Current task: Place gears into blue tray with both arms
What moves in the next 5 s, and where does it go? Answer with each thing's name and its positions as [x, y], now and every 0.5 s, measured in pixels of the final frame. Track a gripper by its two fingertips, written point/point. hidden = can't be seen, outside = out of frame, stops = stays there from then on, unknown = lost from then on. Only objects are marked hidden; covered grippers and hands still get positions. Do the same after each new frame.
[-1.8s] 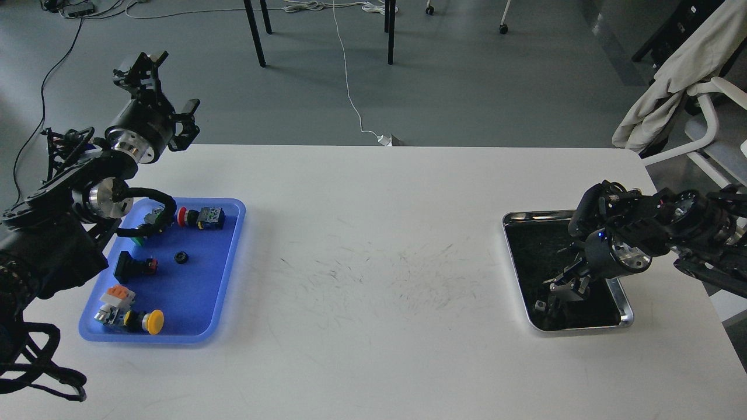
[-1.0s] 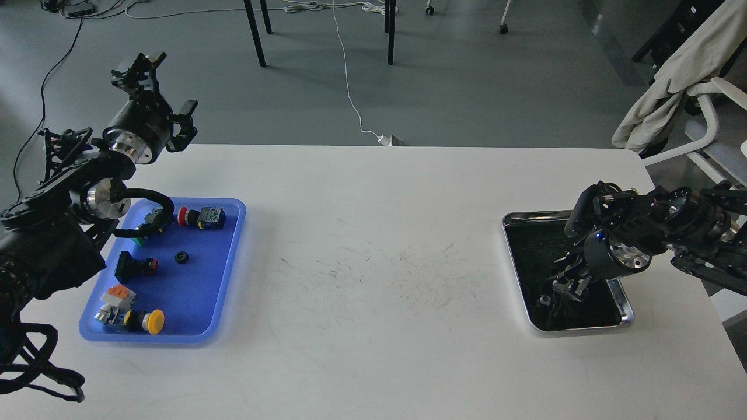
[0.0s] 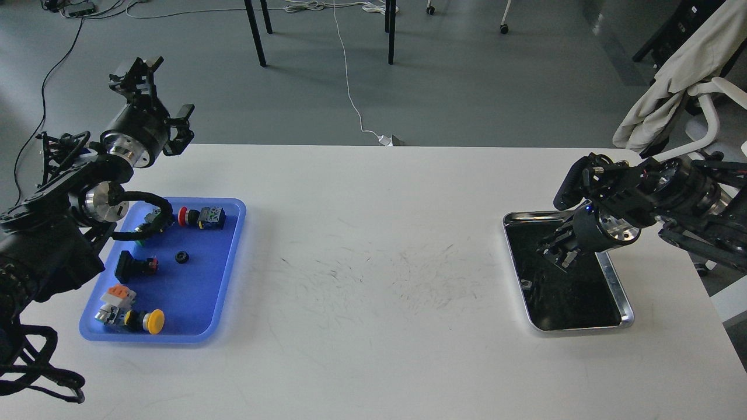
small black gear: [542, 246] [455, 192] [380, 188] [358, 214] [336, 239] [324, 263] [321, 280] [309, 299] stops
robot's left gripper: [156, 63]/[187, 105] [141, 53]/[173, 97] [120, 46]/[154, 91] [94, 38]/[132, 84] [56, 25]/[99, 74] [52, 23]/[95, 72] [41, 17]/[86, 68] [37, 14]/[83, 65] [51, 27]/[93, 77] [76, 42]/[104, 92] [65, 65]/[84, 113]
robot's right gripper: [546, 253]/[547, 252] [465, 180]/[466, 179] [349, 202]/[349, 202] [319, 237]/[319, 236] [339, 247]/[339, 247] [324, 268]/[324, 267] [330, 283]/[332, 276] [336, 293]/[343, 269] [326, 210]/[348, 187] [360, 39]/[389, 52] outside/[535, 27]

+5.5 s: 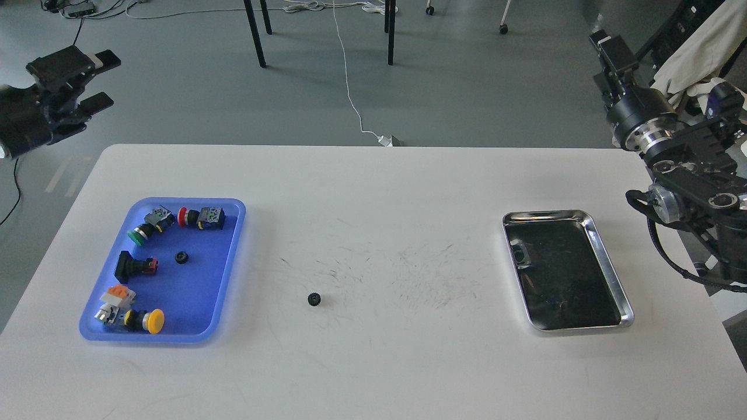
robot's left gripper: [100, 53]/[99, 95] [170, 128]/[142, 135] [190, 212]/[157, 200] [220, 236]/[191, 216] [261, 286]/[243, 237] [320, 300]/[311, 250] [358, 303]/[348, 260] [352, 302]/[342, 260] [332, 305]/[320, 265] [330, 312]/[320, 280] [326, 312]/[316, 282]
robot's right gripper: [592, 31]/[595, 69] [611, 54]/[612, 91] [626, 88]/[618, 128] [629, 89]/[620, 128] [628, 89]/[620, 128] [632, 88]/[624, 127] [645, 84]/[635, 124] [643, 85]/[633, 125] stops

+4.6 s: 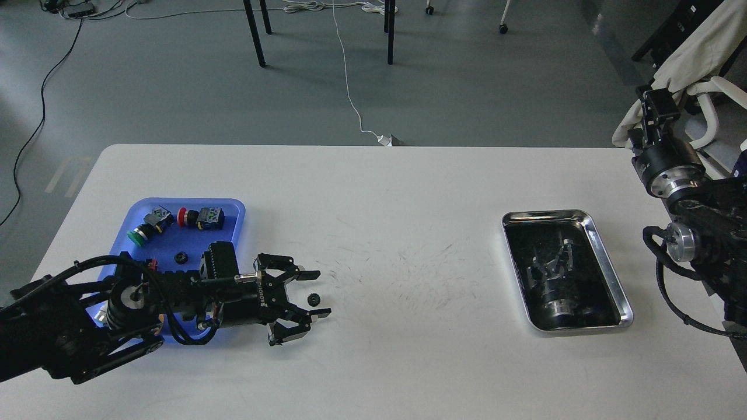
small black gear: [314, 300] [314, 300] [314, 301] [315, 302] [309, 292] [292, 275] [240, 271] [189, 267] [168, 285] [184, 288] [183, 289]
robot's left gripper: [329, 311]/[320, 280] [324, 313]/[315, 283] [322, 311]/[315, 291] [321, 308]/[317, 296] [321, 306]/[319, 301] [298, 276]/[296, 272] [236, 248]/[235, 243] [193, 266]/[191, 262] [171, 288]/[168, 283] [188, 290]/[186, 285] [186, 291]/[182, 283]

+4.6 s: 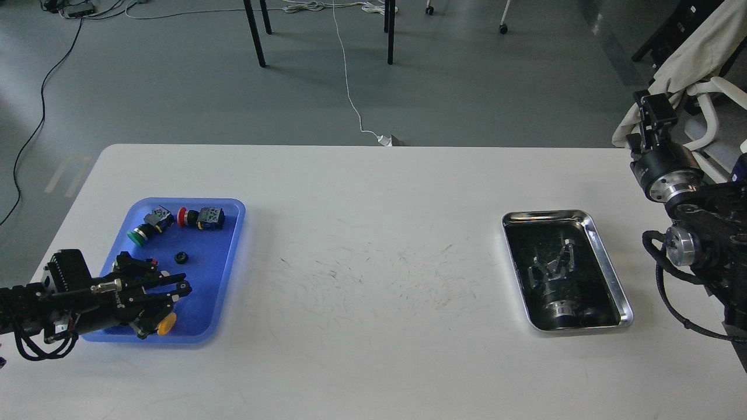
robot's left gripper: [188, 290]/[186, 285] [184, 291]/[181, 283] [185, 293]/[178, 279] [184, 294]/[176, 277] [163, 252]/[152, 233] [146, 154]/[118, 136] [120, 64]/[76, 61] [120, 6]/[112, 43] [147, 2]/[159, 49] [205, 20]/[221, 67] [211, 48]/[235, 96]
robot's right gripper: [638, 92]/[630, 131] [638, 92]/[630, 131] [639, 91]/[631, 131] [637, 92]/[629, 131] [640, 92]/[632, 131] [637, 89]/[629, 128] [641, 77]/[631, 118] [652, 40]/[636, 85] [674, 24]/[650, 72] [645, 30]/[612, 79] [566, 50]/[537, 98]

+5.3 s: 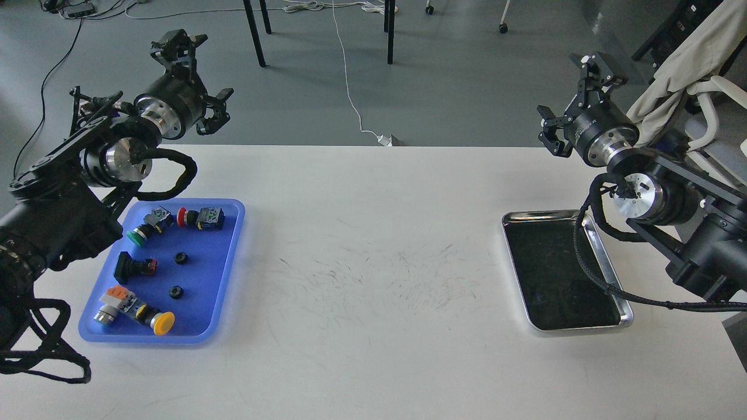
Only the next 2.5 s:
robot's left gripper: [197, 39]/[225, 87] [185, 39]/[213, 89] [207, 82]/[228, 133] [206, 52]/[232, 101] [212, 57]/[238, 104] [198, 58]/[225, 105]
robot's right gripper: [578, 57]/[546, 103] [646, 43]/[602, 89] [645, 54]/[603, 100] [635, 63]/[594, 108] [629, 61]/[587, 104] [612, 62]/[570, 105]

